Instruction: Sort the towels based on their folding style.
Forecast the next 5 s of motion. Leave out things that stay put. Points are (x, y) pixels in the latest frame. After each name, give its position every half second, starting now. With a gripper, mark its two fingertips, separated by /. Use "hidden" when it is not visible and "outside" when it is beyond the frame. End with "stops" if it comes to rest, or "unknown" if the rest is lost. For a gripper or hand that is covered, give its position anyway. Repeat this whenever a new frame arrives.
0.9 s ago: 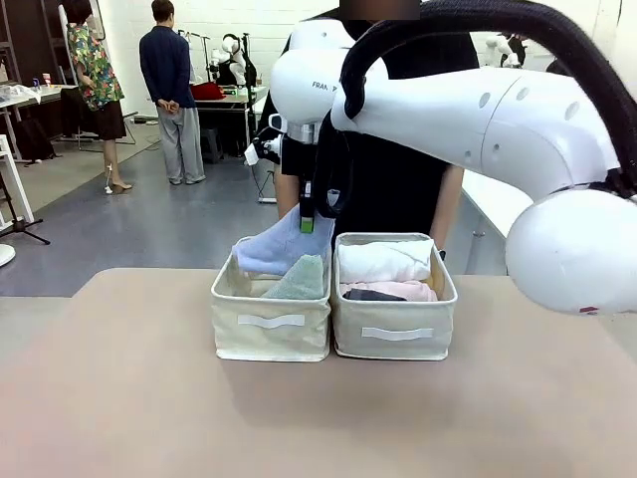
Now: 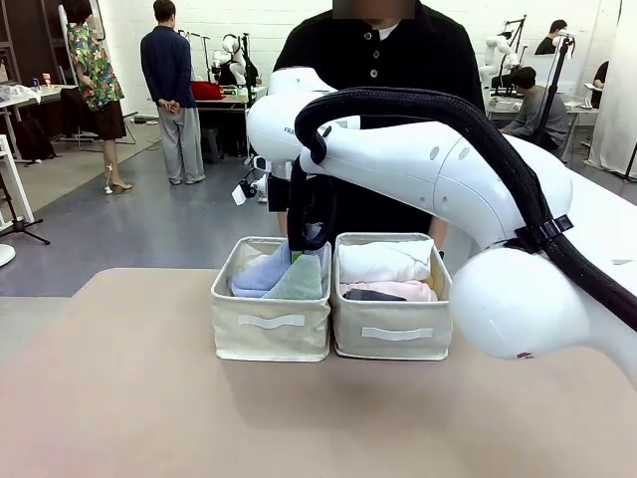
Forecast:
robot's right gripper: (299, 259)/(298, 264) (298, 266)/(297, 270) (290, 258)/(290, 263) (290, 259)/(290, 264) (289, 252)/(289, 268) (289, 248)/(289, 267) (288, 239)/(289, 258) (303, 182)/(301, 203) (337, 161)/(322, 182) (402, 207)/(376, 229) (523, 259)/(495, 285)

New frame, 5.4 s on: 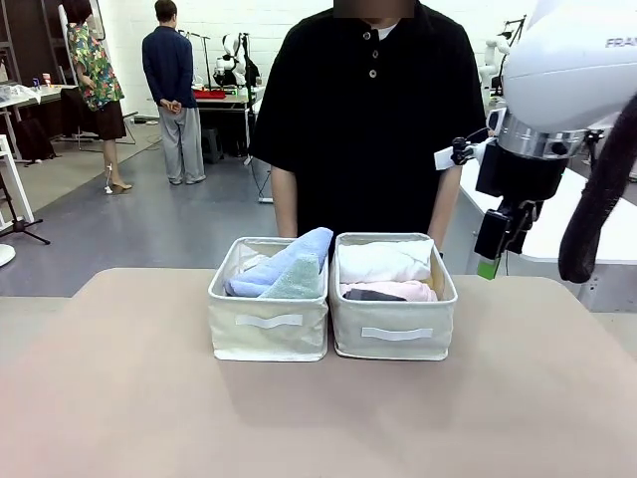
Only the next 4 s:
robot's right gripper: (513, 253)/(485, 276) (517, 251)/(489, 275) (520, 243)/(495, 265) (606, 155)/(635, 173) outside outside outside stops

